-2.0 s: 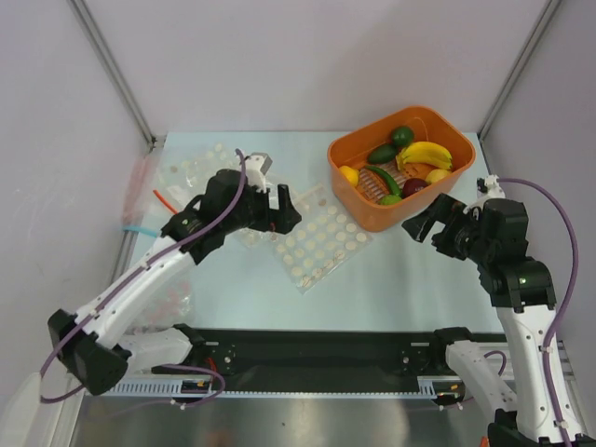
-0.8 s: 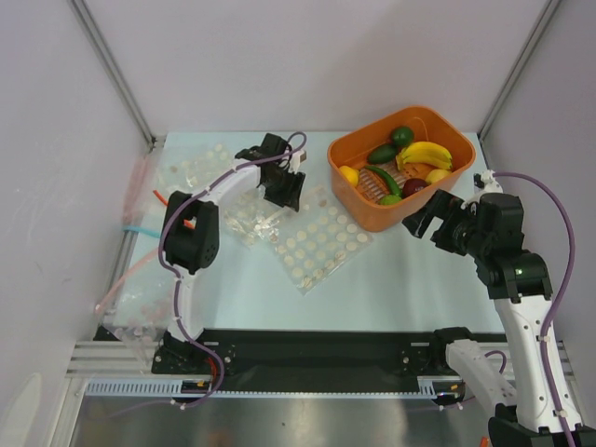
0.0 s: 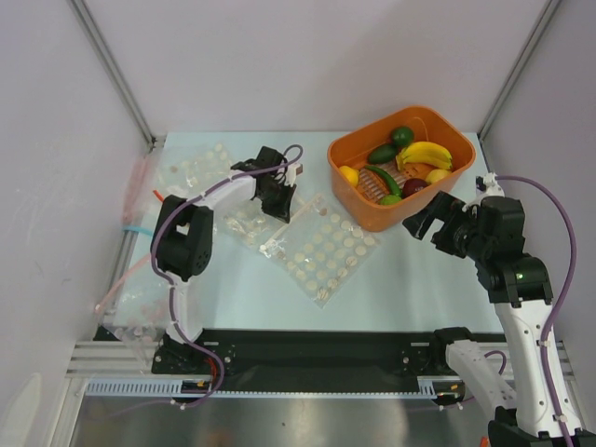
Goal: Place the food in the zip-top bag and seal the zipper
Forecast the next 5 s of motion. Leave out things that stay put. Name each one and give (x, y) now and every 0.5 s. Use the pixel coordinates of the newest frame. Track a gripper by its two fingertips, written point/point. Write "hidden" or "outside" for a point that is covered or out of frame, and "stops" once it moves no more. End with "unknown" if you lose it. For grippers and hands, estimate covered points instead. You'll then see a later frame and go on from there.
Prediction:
clear dotted zip-top bag: (320, 249) (323, 250) (328, 255) (341, 261) (344, 262) (345, 264) (339, 260) (335, 249) (331, 242) (327, 249) (330, 252)
robot's left gripper: (289, 222)/(289, 222) (294, 218)/(294, 218) (303, 223)/(303, 223) (323, 230)/(323, 230) (329, 233)/(329, 233) (333, 237)/(333, 237) (331, 230)/(336, 234) (314, 203)/(330, 213) (312, 206)/(336, 218) (326, 187)/(342, 191) (330, 195)/(343, 198)
robot's right gripper: (406, 221)/(434, 233) (399, 223)/(426, 236) (363, 227)/(387, 238) (342, 217)/(364, 231) (340, 214)/(357, 227) (340, 215)/(350, 222) (343, 216)/(343, 216) (340, 214)/(340, 214) (338, 209)/(338, 209) (338, 217)/(338, 217) (340, 219)/(340, 219)

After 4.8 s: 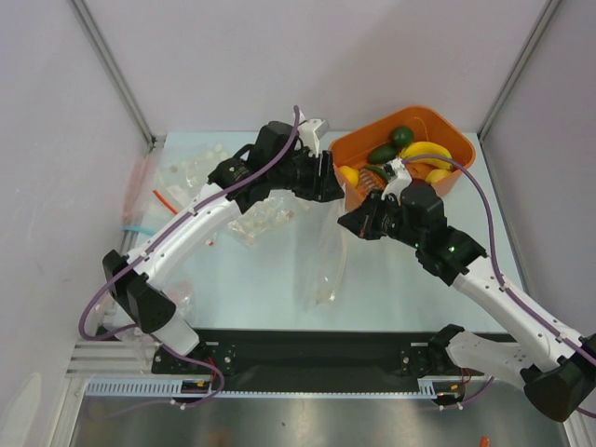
clear dotted zip-top bag: (329, 251) (331, 254) (330, 254) (329, 248) (328, 243) (326, 244) (328, 239) (334, 228) (336, 227) (338, 223) (338, 216)
robot's left gripper: (329, 191)/(343, 194) (334, 196)/(342, 198) (343, 203)/(344, 203) (344, 197)/(344, 197) (342, 193)/(342, 193) (341, 191)/(341, 191) (331, 198)/(349, 205) (326, 206)/(345, 213) (333, 211)/(350, 218) (332, 209)/(344, 214) (331, 208)/(331, 208)
robot's right gripper: (340, 219)/(340, 219) (340, 220)/(340, 220) (338, 220)/(339, 220) (339, 215)/(348, 216) (347, 216)/(355, 217) (343, 225)/(343, 225) (342, 214)/(342, 214) (347, 205)/(347, 205) (347, 202)/(347, 202) (349, 203)/(349, 203) (353, 206)/(353, 206)

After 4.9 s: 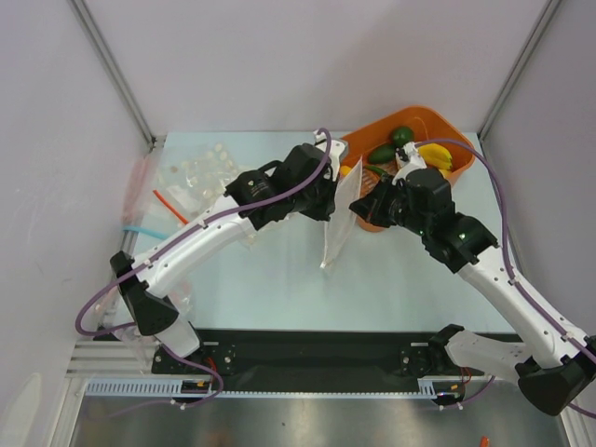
clear dotted zip-top bag: (339, 217) (332, 212) (324, 220) (303, 203) (291, 192) (290, 189) (291, 191) (293, 192) (295, 194) stops
orange plastic basket: (401, 168) (401, 168) (401, 168) (401, 168) (401, 168) (403, 174) (406, 188) stops
round dark green avocado: (401, 136) (401, 136) (401, 136) (401, 136) (401, 136) (400, 142) (395, 154) (393, 158) stops
elongated dark green avocado: (382, 154) (382, 154) (382, 154) (382, 154) (382, 154) (381, 161) (380, 175) (379, 181) stops
green chili pepper: (385, 178) (385, 178) (385, 178) (385, 178) (385, 178) (387, 184) (392, 198) stops
bunch of yellow bananas: (425, 156) (425, 156) (425, 156) (425, 156) (425, 156) (426, 159) (426, 167) stops
bright yellow lemon: (347, 176) (347, 176) (347, 176) (347, 176) (347, 176) (352, 186) (358, 207) (360, 214) stops
pale yellow fruit: (439, 177) (439, 177) (439, 177) hidden hidden hidden hidden (443, 193) stops
dark red apple: hidden hidden hidden hidden (415, 189) hidden hidden (427, 208) stops
light green lime: hidden hidden (390, 202) hidden (390, 202) (396, 212) (409, 228) stops
robot's left gripper: (332, 208)/(334, 209) (315, 200)/(315, 200) (290, 195)/(290, 195) (286, 188)/(286, 188) (285, 172)/(285, 172) (287, 168)/(287, 168) (292, 171)/(292, 171) (292, 172)/(292, 172) (294, 175)/(294, 175) (292, 178)/(292, 178) (291, 181)/(291, 181)
robot's right gripper: (352, 205)/(352, 205) (357, 210)/(357, 210) (377, 217)/(378, 217) (349, 205)/(372, 209) (359, 175)/(379, 178) (370, 194)/(387, 199) (396, 229)/(416, 235) (402, 176)/(423, 186) (392, 152)/(410, 169) (392, 144)/(403, 162) (388, 149)/(398, 166)

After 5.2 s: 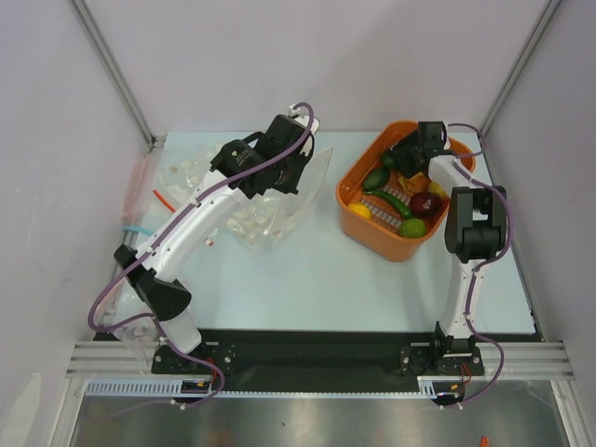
clear dotted zip-top bag: (292, 197) (294, 198) (303, 200) (309, 203) (311, 206) (316, 212) (318, 210) (314, 200) (317, 202) stops
round dark green avocado: (391, 158) (386, 158) (376, 158) (350, 177) (335, 194) (330, 207) (302, 228) (305, 221) (308, 224) stops
robot's left gripper: (290, 181)/(290, 181) (288, 181)/(288, 181) (297, 184)/(297, 184) (312, 187)/(312, 187) (317, 190)/(317, 190) (324, 191)/(324, 191) (315, 184)/(315, 184) (302, 179)/(302, 179) (306, 184)/(306, 184) stops
robot's right gripper: (388, 152)/(397, 167) (391, 145)/(403, 159) (380, 148)/(395, 157) (339, 185)/(353, 187) (332, 197)/(348, 203) (330, 192)/(347, 199) (335, 179)/(359, 187) (386, 156)/(408, 173) (380, 166)/(397, 185) (375, 162)/(388, 178) (376, 164)/(388, 178)

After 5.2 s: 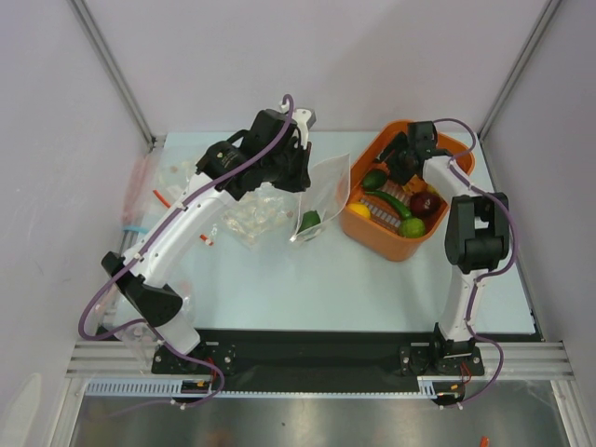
clear dotted zip-top bag: (319, 202) (315, 200) (314, 200) (314, 201) (311, 201) (313, 202) (312, 205) (308, 209) (315, 208) stops
round dark green avocado: (309, 223) (305, 221) (304, 221) (304, 222) (303, 223) (305, 224) (298, 227) (284, 232) (295, 234) stops
elongated dark green avocado: (374, 180) (374, 180) (374, 180) (379, 159) (365, 153) (336, 168) (315, 191) (302, 213) (310, 215) (311, 214) (315, 215)
robot's right gripper: (375, 162)/(389, 176) (372, 175)/(388, 190) (370, 175)/(382, 186) (375, 158)/(388, 169) (365, 146)/(378, 151) (334, 169)/(347, 169) (315, 187)/(331, 188) (316, 183)/(339, 185) (369, 158)/(393, 168) (379, 179)/(406, 188) (379, 192)/(404, 195)

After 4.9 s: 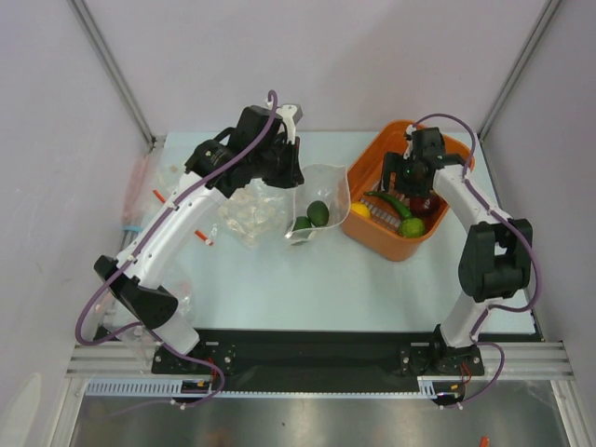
clear dotted zip-top bag: (317, 206) (318, 207) (317, 208) (316, 209) (316, 209) (324, 217) (327, 219) (328, 219) (323, 211) stops
round dark green avocado: (299, 230) (298, 232) (297, 233) (296, 234) (295, 234) (302, 241) (305, 246) (305, 250) (300, 240) stops
elongated dark green avocado: (318, 213) (316, 215) (316, 216) (316, 218) (314, 219) (319, 222) (319, 225) (315, 226) (318, 216) stops
green chili pepper: (392, 201) (391, 204) (393, 186) (396, 162) (370, 156) (337, 168) (326, 184) (323, 204) (328, 215) stops
robot's left gripper: (302, 180)/(302, 180) (303, 180)/(303, 180) (302, 181)/(302, 181) (302, 182)/(302, 182) (302, 183)/(302, 183) (313, 186)/(313, 186) (321, 189)/(321, 189) (319, 187)/(319, 187) (312, 182)/(312, 182) stops
robot's right gripper: (380, 191)/(405, 195) (381, 195)/(403, 195) (379, 207)/(387, 206) (389, 164)/(398, 165) (364, 156)/(370, 157) (321, 170)/(327, 169) (321, 169)/(328, 165) (320, 171)/(342, 160) (364, 136)/(389, 138) (399, 173)/(429, 187) (407, 189)/(438, 202)

